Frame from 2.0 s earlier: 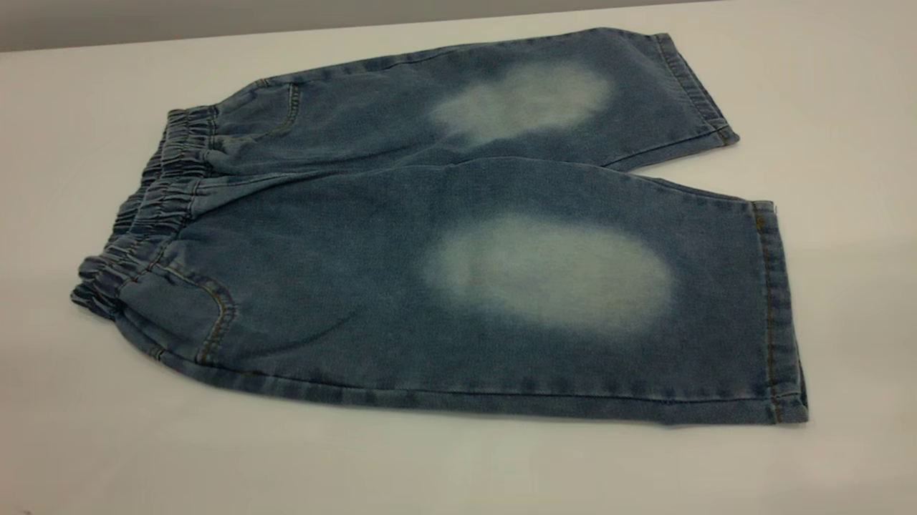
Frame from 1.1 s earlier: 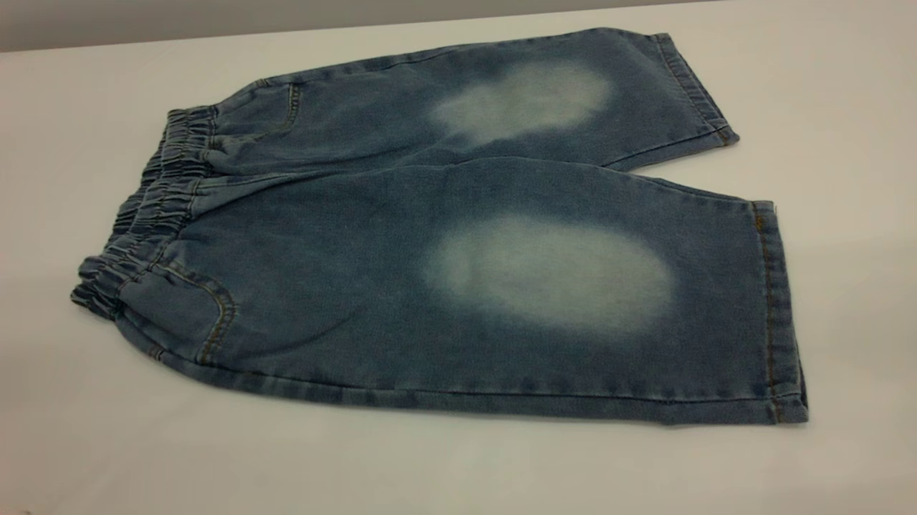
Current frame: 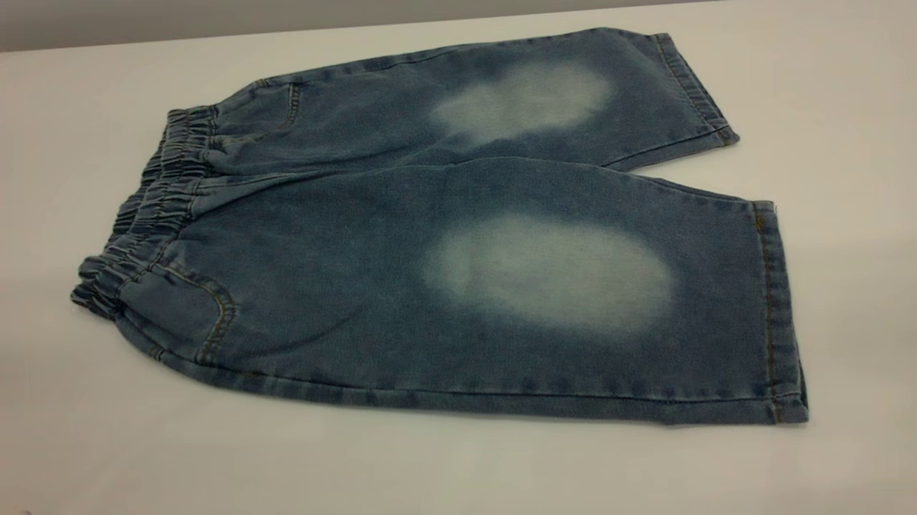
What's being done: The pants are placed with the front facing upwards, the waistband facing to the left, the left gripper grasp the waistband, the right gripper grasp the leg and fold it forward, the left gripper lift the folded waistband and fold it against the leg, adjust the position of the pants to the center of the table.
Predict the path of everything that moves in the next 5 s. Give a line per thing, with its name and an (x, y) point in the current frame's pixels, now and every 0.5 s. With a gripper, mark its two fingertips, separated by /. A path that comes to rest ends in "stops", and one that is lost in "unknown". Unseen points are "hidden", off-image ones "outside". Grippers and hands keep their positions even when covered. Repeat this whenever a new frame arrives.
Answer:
left gripper: outside outside outside outside (37, 253)/(0, 286) outside (97, 222)/(50, 272) (97, 254)/(47, 303) (109, 274)/(59, 322) (129, 268)/(87, 314) (123, 279)/(102, 308)
right gripper: outside outside outside outside (875, 49)/(916, 109) (878, 45)/(916, 105) (874, 54)/(916, 114) (873, 55)/(916, 115) (873, 54)/(916, 114) (873, 54)/(916, 114) (867, 89)/(916, 149)

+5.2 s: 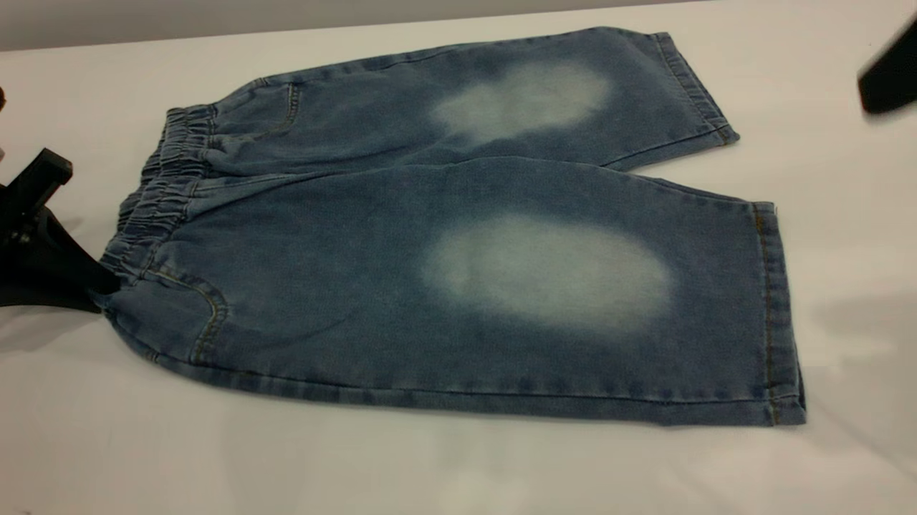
blue denim pants: (460, 235) (462, 237) (476, 239) (475, 239) (474, 237) (473, 236) (473, 237) (462, 223) (456, 237) (445, 257) (437, 217)
left gripper: (117, 285)/(105, 306) (130, 256)/(116, 276) (166, 254)/(151, 275) (166, 253)/(152, 275) (166, 253)/(152, 275) (165, 253)/(151, 274) (163, 251)/(149, 274) (136, 197)/(123, 221) (107, 171)/(92, 198) (75, 196)/(58, 227) (68, 161)/(54, 191)
right gripper: (864, 104)/(916, 164) (802, 281)/(891, 334) (739, 383)/(824, 443) (718, 393)/(795, 451) (713, 362)/(784, 413) (714, 341)/(774, 382) (732, 348)/(766, 371) (751, 288)/(776, 305) (779, 247)/(807, 266) (806, 194)/(837, 212) (779, 90)/(803, 107)

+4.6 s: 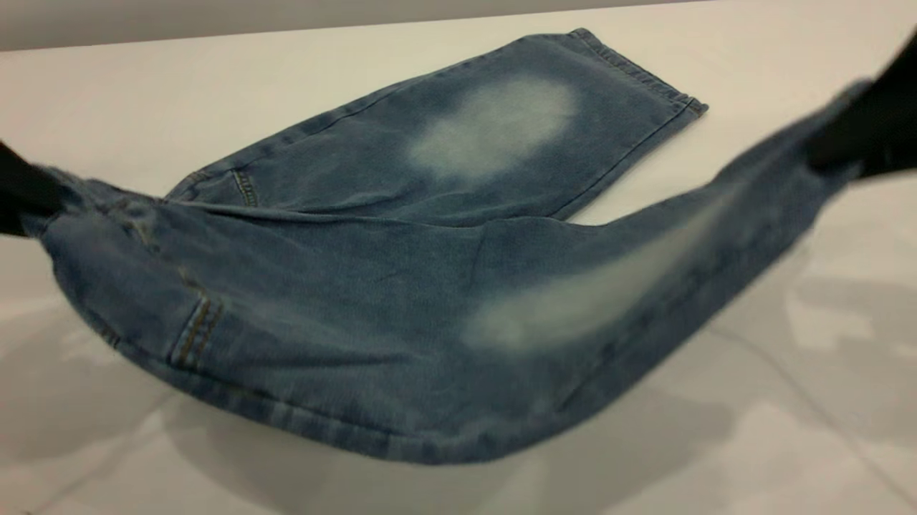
blue denim pants: (437, 253) (437, 202) (422, 161) (378, 134) (354, 121) (363, 129) (366, 135) (382, 134) (398, 137) (396, 145) (391, 150)
left gripper: (63, 197)/(46, 229) (70, 146)/(57, 176) (61, 114)/(51, 141) (27, 85)/(19, 110) (11, 81)/(3, 105) (21, 123)/(12, 147) (30, 159)/(19, 182) (34, 138)/(9, 190) (54, 74)/(22, 152) (80, 19)/(52, 106) (65, 72)/(31, 161)
right gripper: (810, 156)/(842, 173) (767, 65)/(787, 82) outside outside outside outside outside outside outside outside outside

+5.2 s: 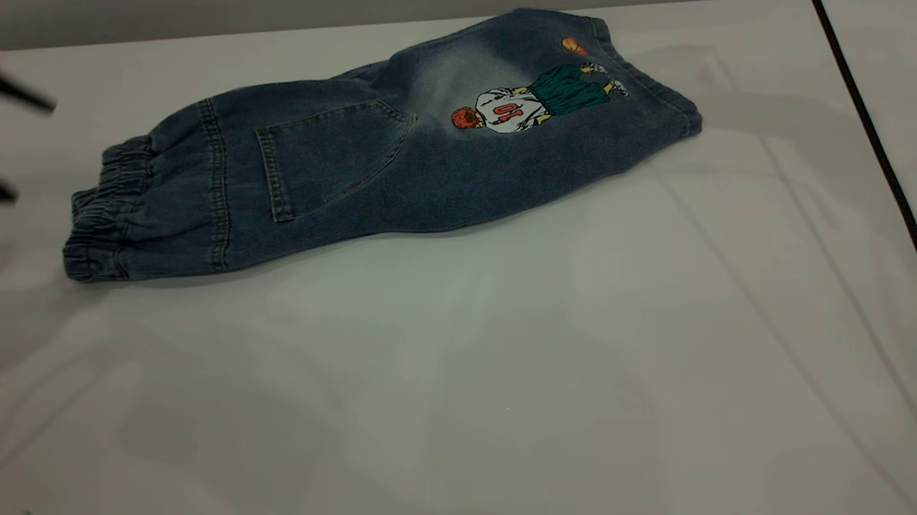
blue denim pants: (390, 150) (390, 150) (390, 150) (390, 150) (390, 150) (390, 150) (383, 151) (376, 153) (334, 171) (306, 186) (296, 193)
left gripper: (53, 107)/(14, 196) (64, 173)/(19, 255) (78, 218)/(24, 294) (89, 226)/(37, 297) (100, 229)/(52, 294) (117, 237)/(81, 296) (92, 246)/(78, 271) (52, 182)/(43, 200) outside outside outside
right gripper: outside outside outside outside outside outside outside (338, 38)/(406, 81) (226, 198)/(306, 221) (172, 228)/(261, 244) (251, 200)/(334, 213)

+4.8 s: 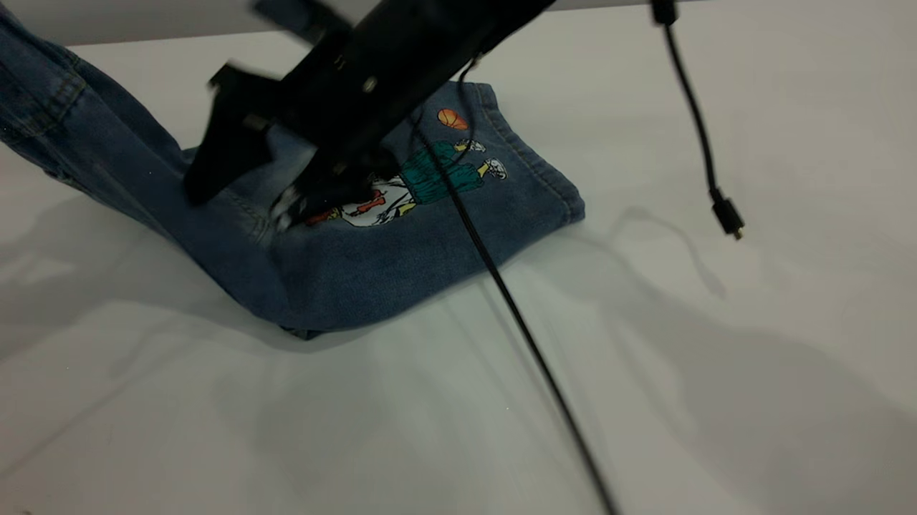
blue denim pants: (298, 193) (295, 193) (319, 187) (340, 186) (350, 197) (357, 195) (367, 198) stops
left gripper: outside outside outside outside outside (411, 24)/(390, 32) (438, 55)/(393, 71) outside outside outside outside
right gripper: (192, 197)/(277, 223) (332, 202)/(414, 198) (329, 167)/(407, 169) (327, 142)/(403, 149) outside outside outside outside outside outside (349, 196)/(381, 157)

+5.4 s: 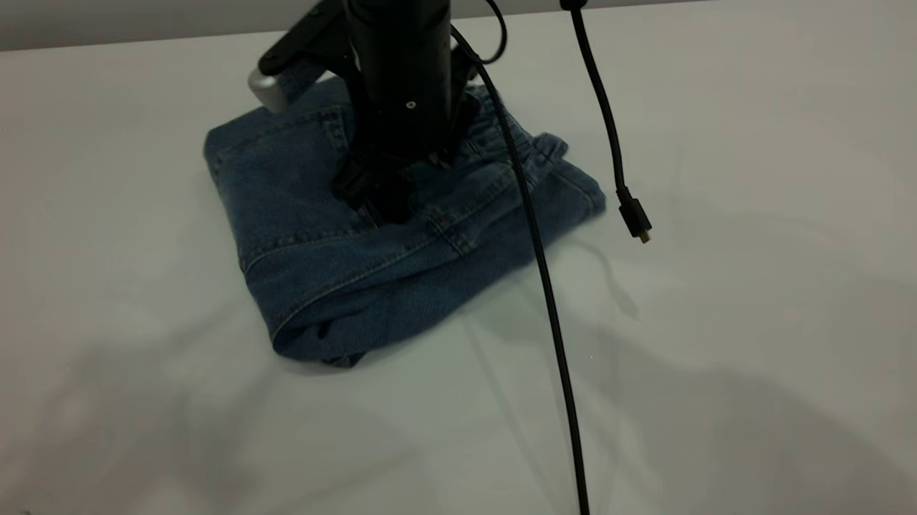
blue denim pants: (381, 212) (458, 219) (484, 226) stops
right gripper: (394, 219)/(441, 169) (448, 226)/(514, 183) (471, 237)/(543, 203) outside outside outside outside outside outside outside outside

